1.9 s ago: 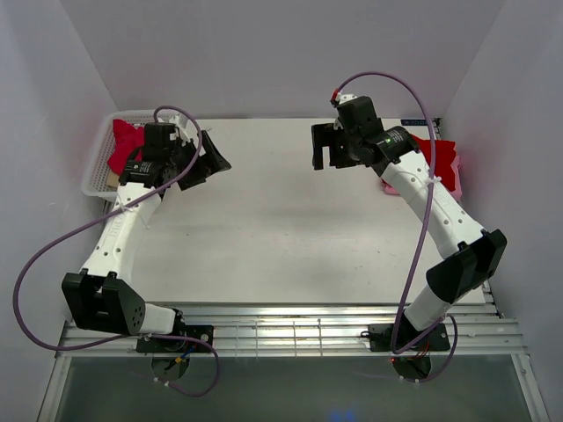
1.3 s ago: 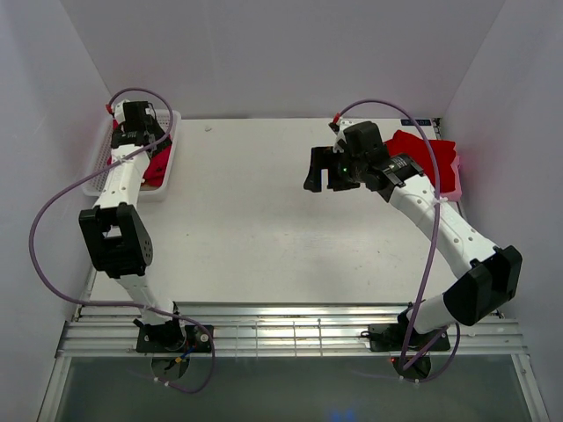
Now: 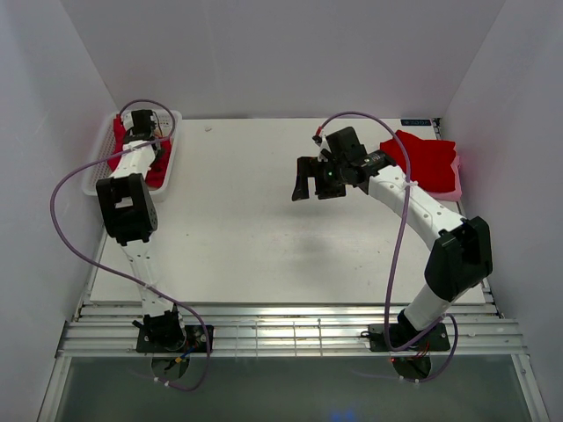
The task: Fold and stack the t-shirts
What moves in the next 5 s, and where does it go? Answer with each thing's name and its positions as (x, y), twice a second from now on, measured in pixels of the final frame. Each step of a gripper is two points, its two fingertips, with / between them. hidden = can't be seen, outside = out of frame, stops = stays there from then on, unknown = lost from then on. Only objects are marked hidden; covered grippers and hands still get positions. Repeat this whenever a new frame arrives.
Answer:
crimson t-shirt: (139, 156) (161, 137) (198, 138) (288, 171) (318, 213) (322, 219) (325, 224) (325, 224) (325, 224) (325, 224) (301, 196)
robot's left gripper: (153, 159)/(153, 159) (153, 98)/(153, 98) (215, 104)/(215, 104) (299, 129)/(299, 129) (303, 183)/(303, 183) (337, 208)/(337, 208) (316, 218)/(339, 219) (271, 205)/(292, 202) (247, 202)/(270, 195) (233, 206)/(255, 196) (222, 201)/(243, 189)
robot's right gripper: (294, 198)/(318, 196) (293, 198)/(317, 197) (303, 204)/(329, 202) (315, 202)/(342, 201) (323, 215)/(352, 215) (325, 209)/(354, 209) (323, 210)/(346, 210) (306, 226)/(321, 225) (301, 239)/(316, 236) (314, 238)/(314, 238) (279, 145)/(279, 145)

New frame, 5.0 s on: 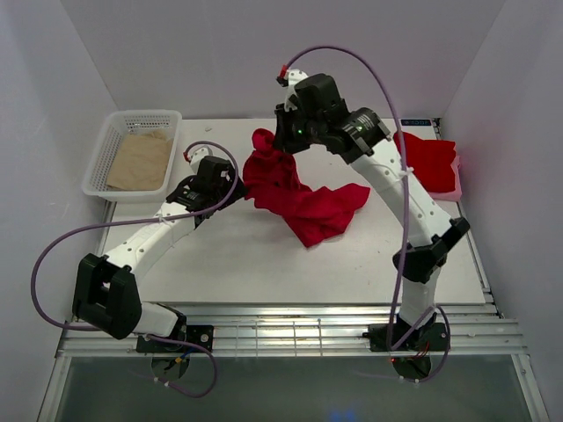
crimson t-shirt: (299, 193) (322, 226) (335, 231) (339, 234) (344, 237) (342, 236) (333, 229) (324, 224) stops
robot's left gripper: (222, 201)/(244, 189) (221, 199)/(241, 187) (231, 202)/(250, 193) (292, 189)/(308, 185) (324, 203)/(333, 204) (315, 207)/(323, 208) (286, 205)/(286, 205) (234, 172)/(234, 172) (261, 212)/(279, 211) (263, 212)/(277, 212) (272, 212)/(272, 212)
robot's right gripper: (275, 143)/(276, 143) (345, 220)/(346, 220) (377, 212)/(377, 212) (383, 235)/(384, 235) (382, 250)/(383, 250) (381, 255)/(382, 255) (379, 247)/(380, 247) (383, 196)/(383, 196) (390, 235)/(390, 235) stops

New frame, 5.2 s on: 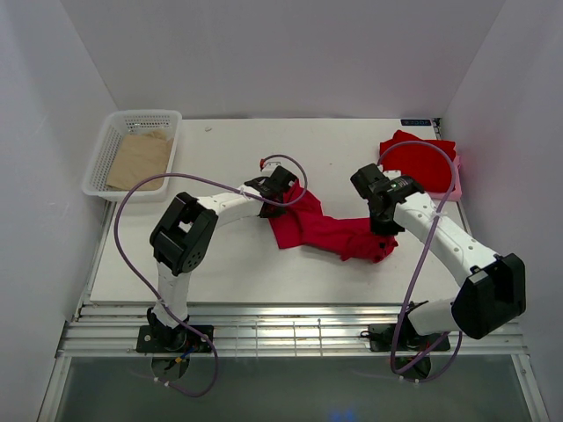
crimson t-shirt: (327, 227) (326, 227) (326, 227) (326, 227) (326, 227) (326, 227) (324, 223) (315, 192) (317, 142) (300, 206) (299, 218)
robot's left gripper: (272, 213)/(272, 213) (263, 216)/(270, 216) (262, 221)/(271, 220) (264, 220)/(272, 220) (265, 216)/(275, 215) (266, 221)/(276, 219) (272, 217)/(272, 217) (263, 140)/(263, 140) (224, 110)/(224, 110) (223, 207)/(223, 207) (218, 224)/(218, 224)
robot's right gripper: (389, 234)/(390, 234) (387, 233)/(388, 233) (387, 233)/(387, 233) (386, 234)/(387, 234) (385, 234)/(386, 234) (385, 234)/(386, 234) (385, 234)/(386, 234) (369, 170)/(369, 170) (398, 128)/(399, 128) (378, 231)/(379, 231) (373, 244)/(381, 243)

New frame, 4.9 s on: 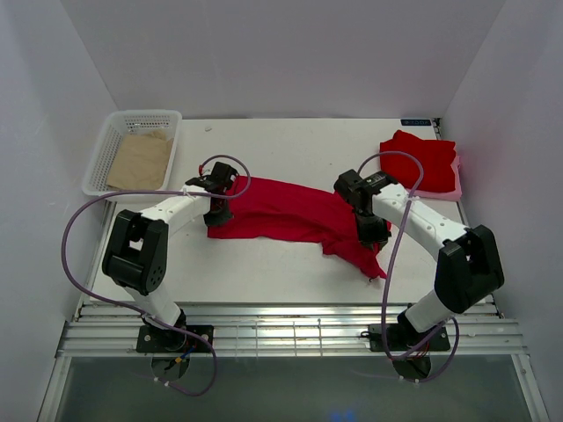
crimson t-shirt: (299, 218) (299, 218) (299, 218) (303, 209) (305, 119) (300, 184) (299, 197) stops
robot's left gripper: (218, 224)/(218, 224) (217, 223)/(217, 223) (217, 223)/(217, 223) (216, 192)/(216, 192) (198, 89)/(198, 89) (208, 209)/(217, 207) (194, 207)/(210, 202) (202, 202)/(214, 198) (203, 202)/(211, 200) stops
robot's right gripper: (374, 248)/(380, 247) (358, 237)/(370, 236) (365, 251)/(371, 251) (368, 178)/(368, 178) (408, 102)/(408, 102) (379, 228)/(383, 228) (368, 219)/(388, 218) (366, 227)/(386, 226) (372, 230)/(392, 230) (382, 209)/(395, 210) (383, 204)/(393, 204)

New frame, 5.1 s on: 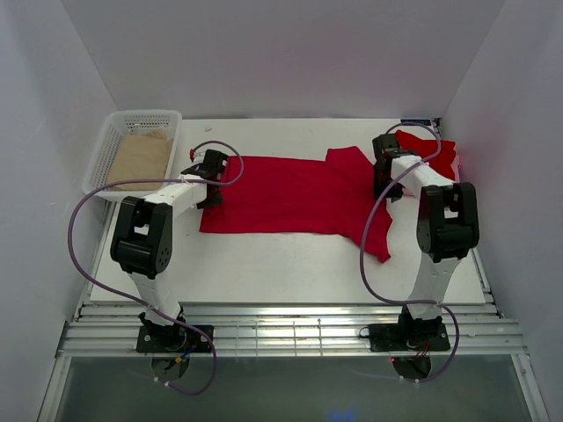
crimson t-shirt: (299, 197) (299, 197) (299, 197) (300, 197) (311, 194) stops
robot's left gripper: (204, 205)/(209, 204) (203, 206)/(209, 205) (203, 206)/(208, 205) (200, 197)/(205, 196) (202, 211)/(215, 208) (213, 218)/(223, 214) (219, 215)/(219, 215) stops
robot's right gripper: (382, 201)/(392, 201) (377, 198)/(388, 198) (382, 202)/(383, 202) (388, 184)/(388, 184) (394, 181)/(395, 181) (398, 212)/(398, 212) stops

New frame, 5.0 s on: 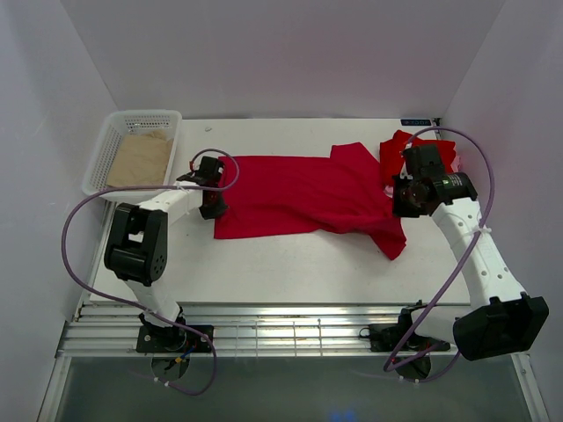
crimson t-shirt: (311, 196) (317, 185) (307, 186) (309, 186) (309, 182) (308, 159) (305, 132) (301, 121) (309, 163) (323, 215) (281, 147)
robot's left gripper: (218, 215)/(218, 215) (212, 122)/(212, 122) (221, 220)/(230, 218) (227, 219)/(239, 216) (233, 220)/(233, 220) (236, 155)/(236, 155) (199, 78)/(199, 78) (212, 92)/(212, 92) (184, 78)/(184, 78) (237, 102)/(237, 102) (206, 14)/(206, 14)
robot's right gripper: (396, 213)/(396, 213) (387, 122)/(387, 122) (373, 175)/(373, 175) (373, 176)/(373, 176) (373, 178)/(373, 178) (369, 135)/(369, 135) (371, 52)/(371, 52) (381, 74)/(381, 74) (452, 53)/(452, 53) (366, 61)/(366, 61) (390, 5)/(390, 5)

